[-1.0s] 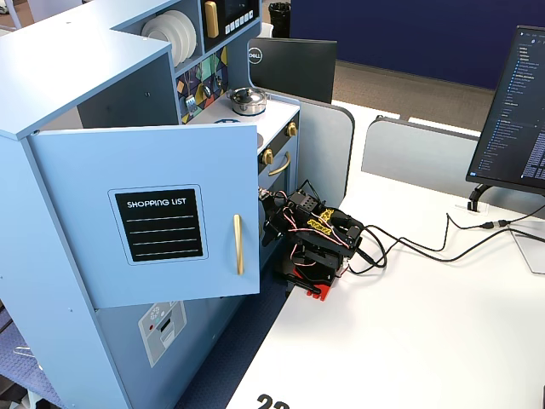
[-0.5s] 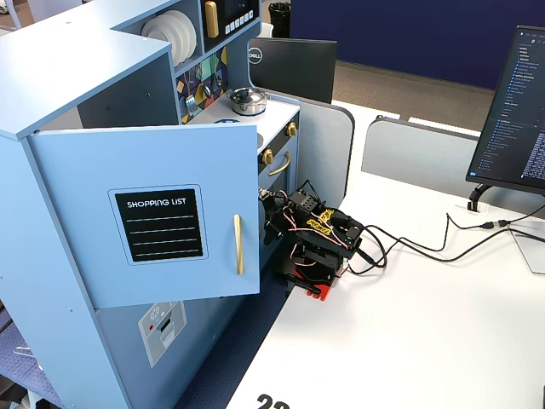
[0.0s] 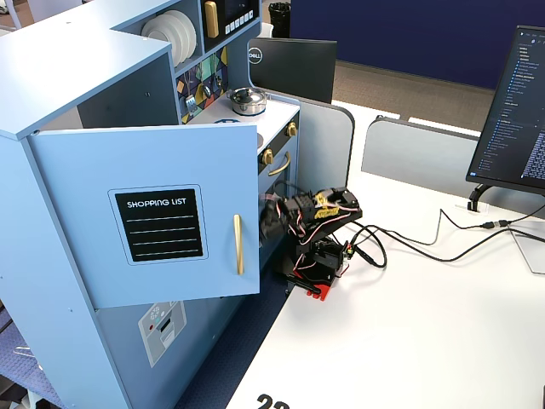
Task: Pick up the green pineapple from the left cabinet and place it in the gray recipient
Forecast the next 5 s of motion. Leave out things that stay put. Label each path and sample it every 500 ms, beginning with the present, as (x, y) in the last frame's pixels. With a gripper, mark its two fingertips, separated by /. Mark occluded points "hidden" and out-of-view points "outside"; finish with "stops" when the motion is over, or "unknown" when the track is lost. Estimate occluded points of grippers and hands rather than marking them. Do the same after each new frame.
black robot gripper: (224, 245)/(223, 239) (204, 229)/(204, 210) (191, 229)/(191, 209) (175, 228)/(175, 209) (164, 226)/(165, 215) (176, 228)/(177, 216) (186, 186)/(190, 176) (196, 144)/(202, 136) (200, 127)/(209, 119) (197, 147)/(208, 136) (216, 156)/(224, 147)

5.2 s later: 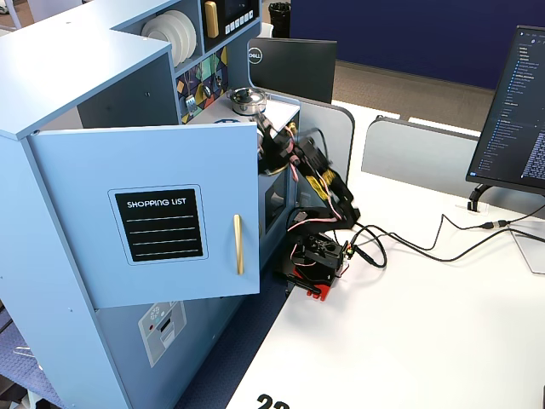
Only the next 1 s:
black robot gripper: (223, 159)/(230, 151) (229, 223)/(232, 218) (232, 238)/(236, 233)

